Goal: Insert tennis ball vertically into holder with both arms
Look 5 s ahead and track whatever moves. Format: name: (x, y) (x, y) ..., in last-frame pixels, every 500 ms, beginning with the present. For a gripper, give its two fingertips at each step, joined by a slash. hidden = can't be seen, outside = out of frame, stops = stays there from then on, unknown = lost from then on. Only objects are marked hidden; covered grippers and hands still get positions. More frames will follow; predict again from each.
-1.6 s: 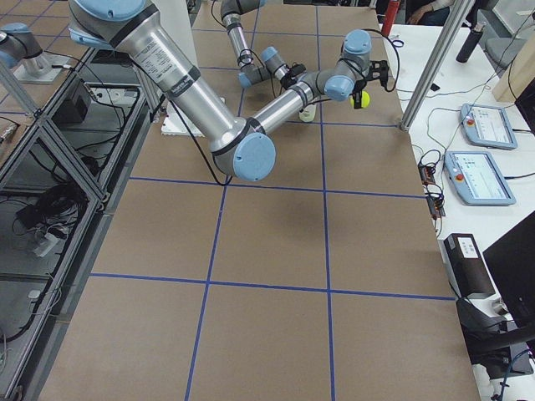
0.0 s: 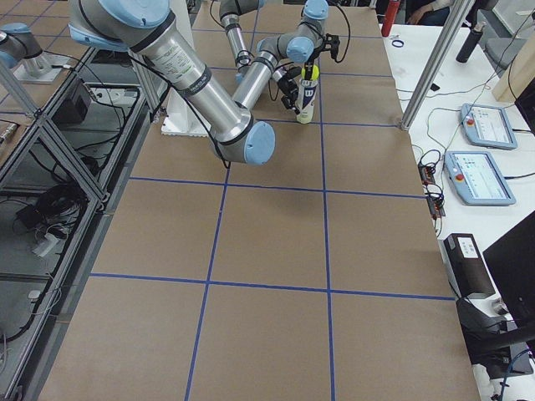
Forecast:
robot's left gripper: (311, 106)/(299, 114) (310, 106)/(298, 114) (310, 106)/(298, 114) (310, 105)/(298, 113) (309, 102)/(297, 109) (305, 94)/(293, 102) (297, 88)/(285, 95) (302, 72)/(290, 77) (322, 39)/(314, 44) (326, 9)/(322, 16) outside/(311, 5)
robot's right gripper: (307, 68)/(307, 80) (307, 65)/(306, 82) (307, 63)/(306, 81) (307, 62)/(306, 79) (308, 61)/(307, 78) (311, 60)/(310, 78) (323, 54)/(321, 74) (336, 77)/(334, 100) (335, 151)/(341, 175) (323, 228)/(333, 255) (311, 253)/(318, 282)

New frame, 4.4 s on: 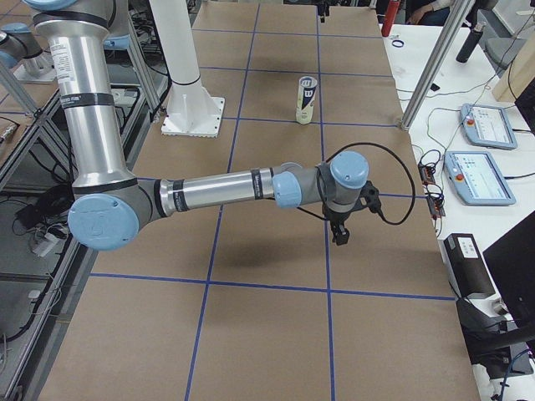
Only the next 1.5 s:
robot's left gripper: (325, 17)/(321, 23) outside/(314, 6) outside/(306, 1) outside/(300, 1)
robot's right gripper: (326, 214)/(335, 240) (313, 250)/(322, 278) (307, 255)/(311, 285) (312, 243)/(315, 272)

